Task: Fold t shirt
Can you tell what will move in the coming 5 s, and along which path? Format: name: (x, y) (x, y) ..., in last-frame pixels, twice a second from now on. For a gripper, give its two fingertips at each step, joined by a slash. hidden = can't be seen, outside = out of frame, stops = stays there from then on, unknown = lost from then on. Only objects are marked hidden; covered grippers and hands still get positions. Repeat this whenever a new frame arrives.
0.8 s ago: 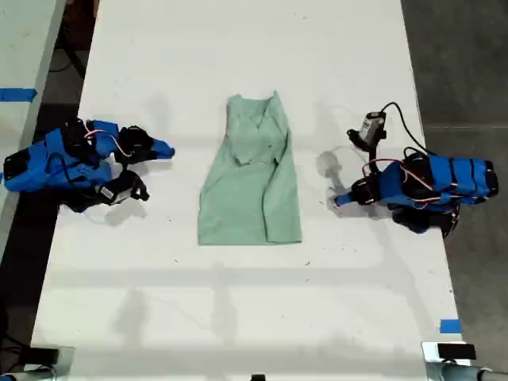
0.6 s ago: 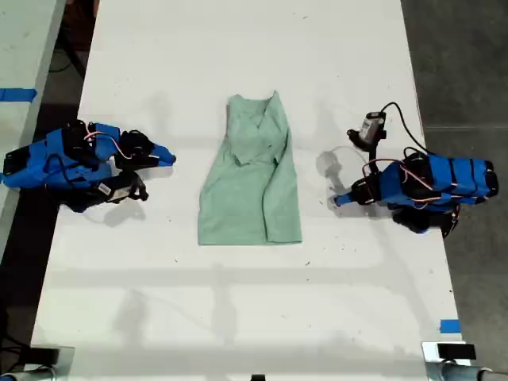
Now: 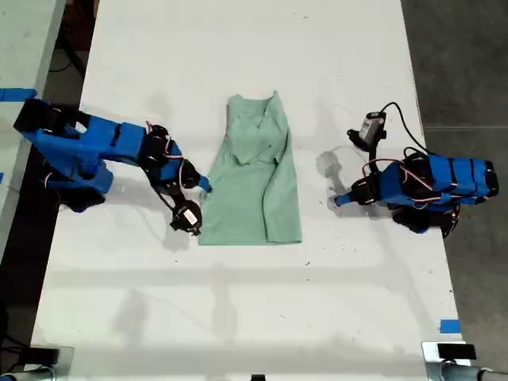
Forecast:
robot's left gripper: (189, 198)/(207, 194) (202, 209)/(220, 208) (208, 214)/(209, 214) (238, 204)/(239, 204) (255, 204)/(269, 205) (246, 203)/(261, 205) (216, 201)/(230, 202) (171, 192)/(172, 192) (176, 186)/(176, 186) (174, 170)/(174, 170) (174, 170)/(174, 170)

